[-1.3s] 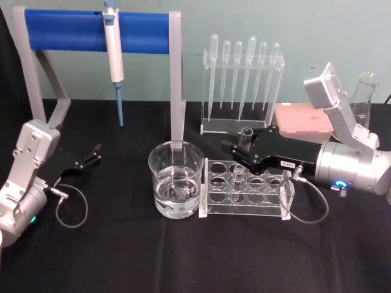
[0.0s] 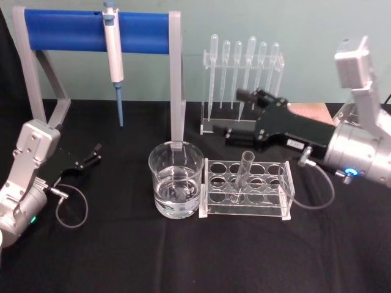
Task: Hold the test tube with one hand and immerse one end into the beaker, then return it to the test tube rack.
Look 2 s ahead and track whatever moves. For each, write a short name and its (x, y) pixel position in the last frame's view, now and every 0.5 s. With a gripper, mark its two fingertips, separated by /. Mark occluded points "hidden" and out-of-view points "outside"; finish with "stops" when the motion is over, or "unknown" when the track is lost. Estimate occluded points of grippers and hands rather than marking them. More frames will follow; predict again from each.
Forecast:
robot's right gripper: (217, 129)/(239, 97) (261, 98)/(296, 78) (294, 123)/(332, 111) (292, 133)/(329, 121) (293, 133)/(330, 121)

